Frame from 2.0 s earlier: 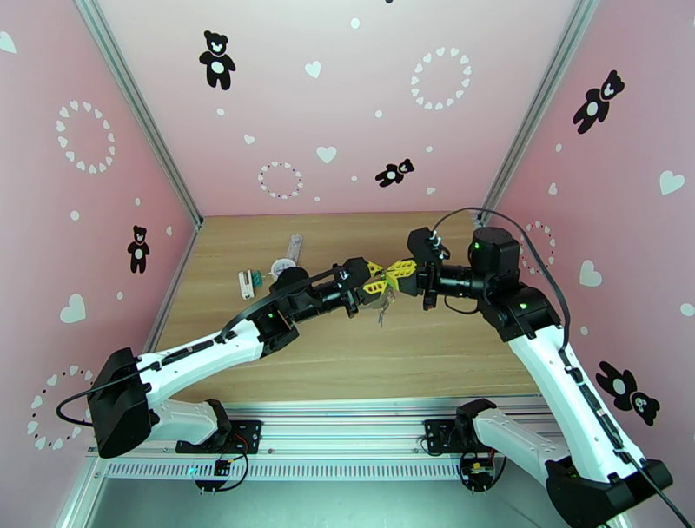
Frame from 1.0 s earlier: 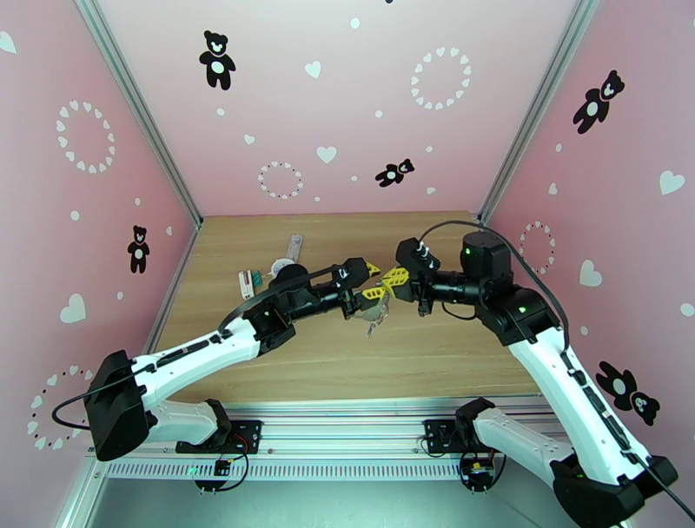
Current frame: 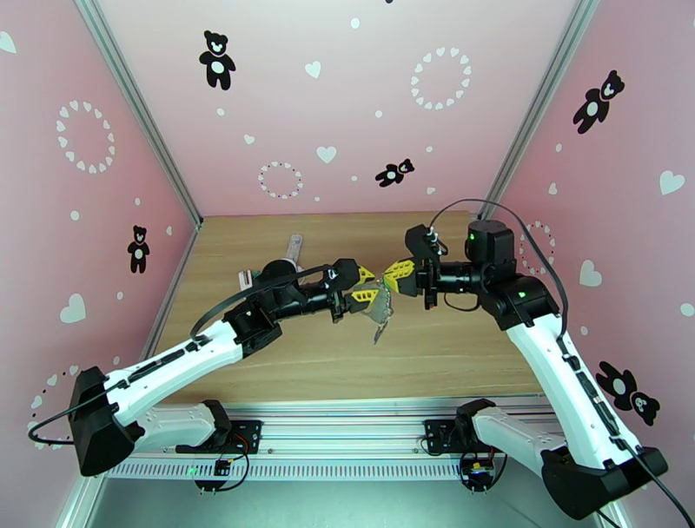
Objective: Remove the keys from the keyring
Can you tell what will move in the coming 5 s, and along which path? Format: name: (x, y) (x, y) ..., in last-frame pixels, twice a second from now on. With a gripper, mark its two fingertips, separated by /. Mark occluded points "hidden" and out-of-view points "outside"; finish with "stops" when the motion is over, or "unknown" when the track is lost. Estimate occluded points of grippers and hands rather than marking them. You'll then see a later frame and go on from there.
metal keyring plate with small rings: (377, 302) (376, 299) (380, 296) (380, 298) (380, 297) (379, 298) (379, 297) (380, 289) (378, 283) (374, 288) (375, 295)
key with blue head: (377, 337) (369, 329) (377, 317) (378, 329) (374, 322) (374, 324) (380, 329) (389, 312) (392, 293) (385, 301) (384, 314)
left gripper: (376, 277)/(378, 292) (379, 275)/(380, 284) stops

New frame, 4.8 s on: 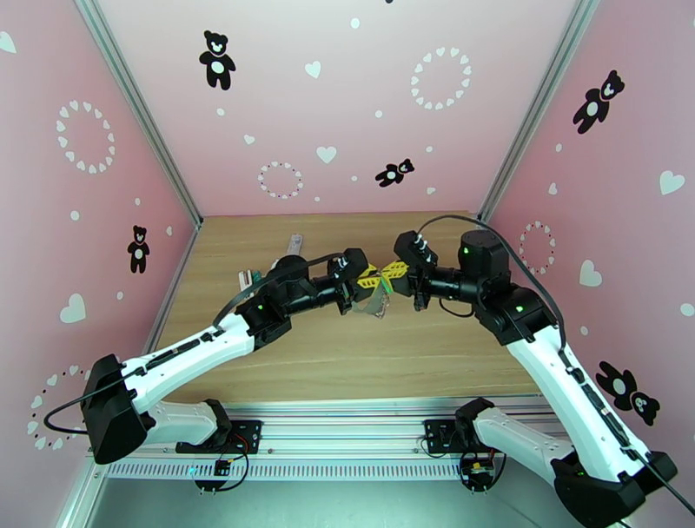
metal keyring plate with small rings: (372, 297) (378, 293) (384, 290) (383, 284) (379, 283) (378, 286) (376, 287) (378, 290) stops
key with blue head: (380, 314) (390, 313) (401, 312) (395, 306) (386, 304) (381, 307) (379, 309) (383, 312) (376, 322) (376, 310) (375, 313)

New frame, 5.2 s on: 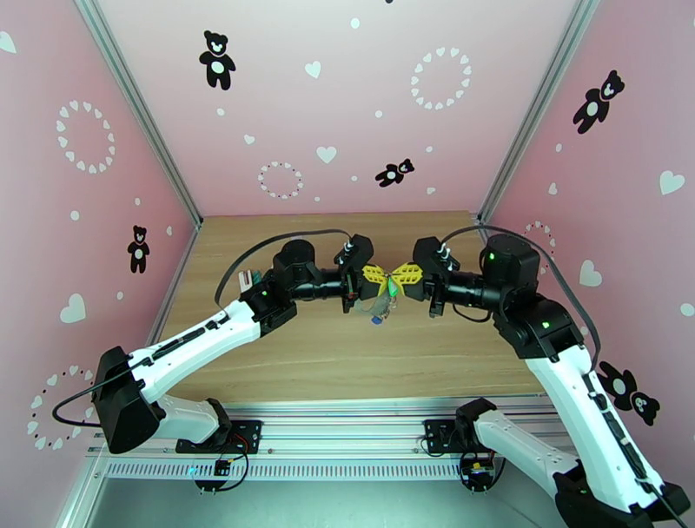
metal keyring plate with small rings: (375, 297) (370, 298) (368, 288) (342, 267) (335, 268) (335, 272) (339, 265) (343, 260) (351, 268) stops
key with green tag: (391, 286) (387, 286) (371, 296) (394, 288) (394, 305) (388, 324) (390, 327) (390, 327) (390, 327) hidden hidden
key with blue head: (377, 319) (376, 328) (381, 315) (354, 290) (348, 299) (349, 312) (350, 290) (357, 285) (371, 300) (369, 301) (366, 303)
left gripper: (387, 274)/(387, 277) (384, 272)/(384, 275) (385, 263)/(384, 267) (348, 246)/(348, 250) (336, 247)/(336, 251) (334, 250)/(334, 254) (340, 240)/(340, 244) (347, 229)/(347, 234) (358, 235)/(358, 239) stops
right gripper: (391, 274)/(391, 277) (387, 277)/(387, 281) (372, 286)/(372, 289) (392, 277)/(392, 281) (390, 295)/(390, 299) (382, 312)/(381, 319) (390, 296)/(381, 315) (377, 309)/(368, 328) (366, 301)/(357, 324) (365, 301)/(357, 320) (363, 300)/(357, 316)

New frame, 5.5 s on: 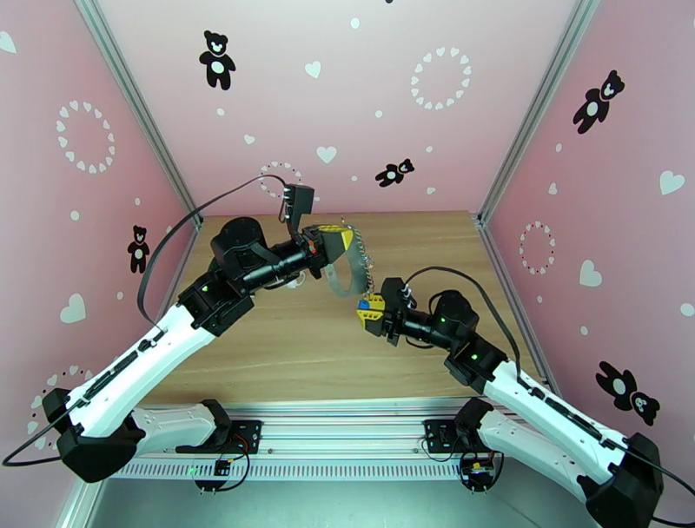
metal keyring plate with small rings: (347, 262) (338, 272) (328, 282) (344, 297) (375, 307) (366, 303) (360, 301) (362, 307) (361, 303) (360, 300) (359, 306)
key with blue head: (364, 304) (359, 290) (354, 275) (359, 287) stops
left gripper: (353, 229)/(353, 234) (331, 243)/(336, 252) (308, 258)/(319, 270) (298, 267)/(317, 281) (316, 278)/(331, 296) (336, 280)/(347, 294) (352, 282)/(359, 292) (355, 284)/(357, 291) (353, 282)/(358, 292) stops
right gripper: (362, 300)/(356, 312) (357, 287)/(354, 295) (353, 274)/(352, 278) (363, 287)/(362, 290) (355, 279)/(354, 282) (358, 282)/(357, 285) stops

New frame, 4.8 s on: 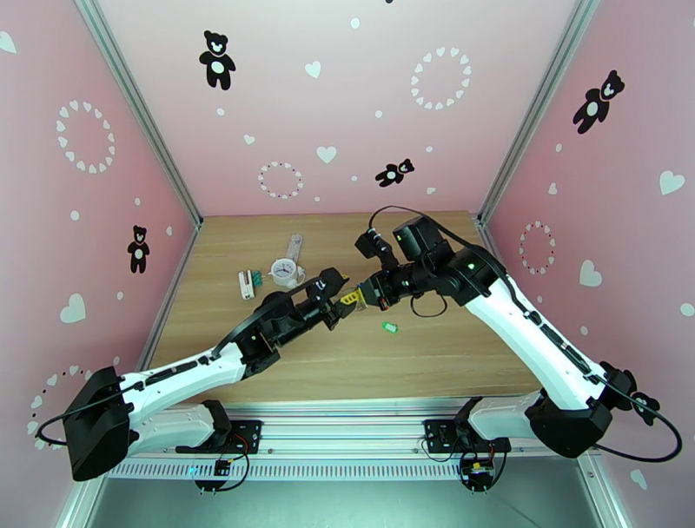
metal keyring plate with small rings: (359, 298) (359, 308) (359, 300) (357, 299) (356, 310) (356, 317) (359, 309) (364, 310) (370, 319) (364, 316) (371, 317)
key with blue head: (361, 286) (361, 286) (361, 285) (360, 288) (360, 295) (360, 300) (366, 296) (374, 297) stops
left gripper: (350, 279)/(359, 292) (353, 282)/(357, 291) (355, 285)/(358, 291) (357, 287)/(358, 291) (356, 289)/(356, 294) (356, 290)/(356, 295) (362, 288)/(362, 292) (369, 292)/(369, 296) (372, 297)/(372, 300) stops
right gripper: (361, 284)/(359, 287) (359, 284)/(358, 287) (359, 283)/(358, 286) (361, 283)/(360, 288) (366, 285)/(365, 295) (370, 285)/(368, 299) (367, 283)/(366, 298) (369, 288)/(368, 303) (374, 289)/(372, 303) (373, 294)/(372, 300) (371, 295)/(371, 298)

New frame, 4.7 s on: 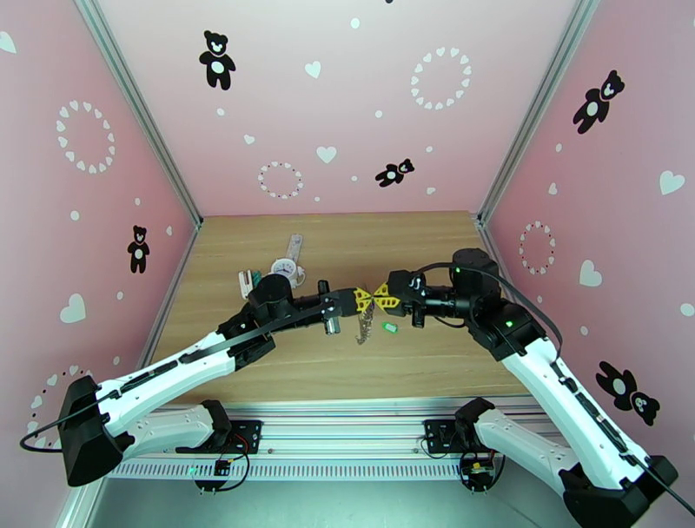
right gripper: (372, 296)/(372, 299) (370, 294)/(370, 298) (369, 296)/(369, 299) (367, 298)/(367, 301) (367, 298)/(366, 302) (371, 294)/(368, 304) (375, 289)/(370, 306) (378, 286)/(371, 308) (376, 287)/(366, 313) (371, 284)/(364, 309) (367, 282)/(363, 305)

